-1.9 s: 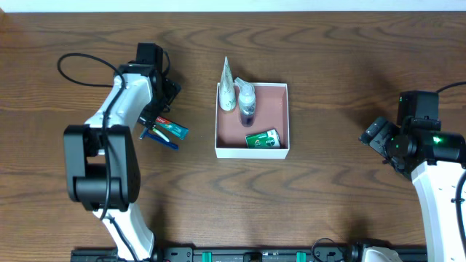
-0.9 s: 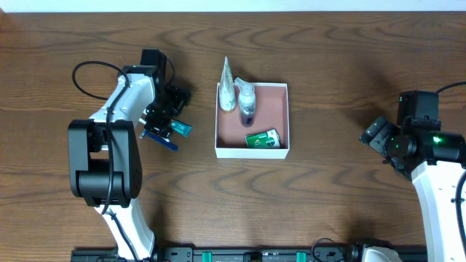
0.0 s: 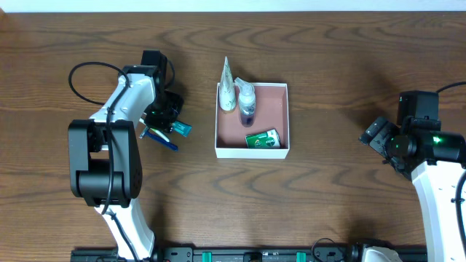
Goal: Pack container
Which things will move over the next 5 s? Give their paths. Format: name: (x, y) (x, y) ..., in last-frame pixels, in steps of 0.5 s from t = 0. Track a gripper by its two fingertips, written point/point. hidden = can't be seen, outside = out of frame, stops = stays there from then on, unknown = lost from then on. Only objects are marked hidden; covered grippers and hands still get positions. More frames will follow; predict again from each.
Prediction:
teal and red toothpaste tube: (170, 124) (167, 127) (169, 127) (172, 112) (180, 102) (194, 106) stops
robot's left gripper: (171, 129)/(178, 113) (168, 139)/(176, 123) (170, 131)/(173, 124) (158, 118)/(162, 112) (153, 63)/(160, 58) (150, 74)/(169, 63) (157, 84)/(182, 75) (166, 80)/(193, 78) (173, 87)/(199, 90) (173, 88)/(199, 94) (175, 95)/(200, 102)

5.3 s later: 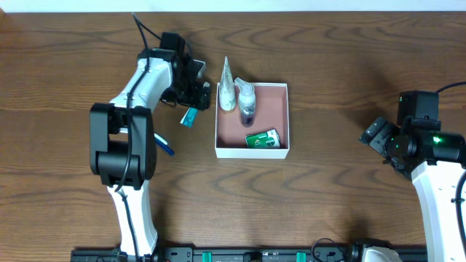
teal and red toothpaste tube: (194, 106) (194, 105) (193, 105) (194, 105) (198, 105) (199, 102) (191, 88) (180, 46) (217, 44) (215, 42) (200, 41)
robot's left gripper: (183, 97)/(208, 105) (185, 99)/(205, 107) (185, 99)/(201, 105) (183, 99)/(196, 105) (197, 103)/(203, 105) (202, 100)/(205, 101) (191, 91)/(193, 91) (176, 39)/(179, 38) (220, 40)/(223, 40) (226, 49)/(229, 49) (214, 49)/(217, 49)

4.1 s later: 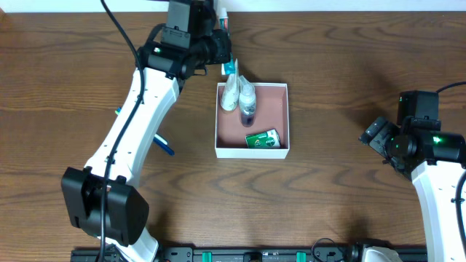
teal and red toothpaste tube: (226, 44) (211, 42) (196, 40) (181, 39) (218, 54) (250, 70) (276, 89) (279, 110) (278, 122) stops
robot's left gripper: (230, 43)/(233, 43) (224, 50)/(227, 50) (209, 47)/(212, 47) (182, 35)/(185, 35) (219, 54)/(223, 55) (262, 73)/(265, 75) (279, 88)/(281, 89) (286, 97)/(293, 100) (285, 97)/(294, 100) (247, 83)/(263, 88) (129, 101)/(158, 99)

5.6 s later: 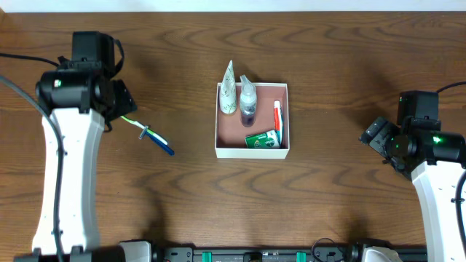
green and white toothbrush: (142, 127) (142, 127) (142, 127) (142, 127) (143, 125) (145, 122) (142, 119) (155, 89) (207, 81) (246, 85) (266, 93)
robot's left gripper: (80, 118)/(119, 104) (113, 119)/(142, 102) (121, 124)/(145, 103) (127, 129)/(148, 108) (137, 120)/(144, 113) (141, 116)/(142, 115) (141, 117)/(142, 116) (141, 78)/(142, 77) (229, 66)/(231, 66) (243, 76)/(245, 76) (270, 88)/(271, 88)

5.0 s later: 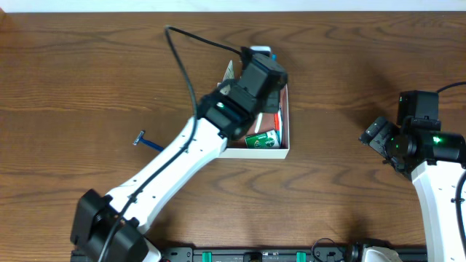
green and white toothbrush: (266, 93) (268, 105) (270, 116) (270, 122) stops
robot's left gripper: (270, 88)/(271, 88) (277, 106)/(279, 106) (275, 108)/(284, 109) (277, 103)/(287, 105) (206, 99)/(217, 99) (151, 128)/(158, 121) (158, 145)/(166, 137) (159, 156)/(166, 148) (164, 155)/(171, 147) (165, 151)/(167, 149) (166, 149)/(167, 148)

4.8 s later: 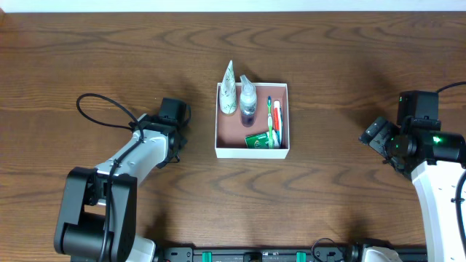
blue razor: hidden hidden (216, 83) (271, 103) (271, 113) hidden (264, 126) stops
robot's left gripper: (165, 150)/(166, 149) (167, 119)/(168, 118) (229, 107)/(230, 107) (274, 129)/(275, 129) (269, 132)/(271, 133) (265, 130)/(274, 133) (245, 124)/(265, 130) (170, 145)/(214, 159) (154, 164)/(197, 174) (123, 141)/(163, 134) (122, 150)/(159, 145)

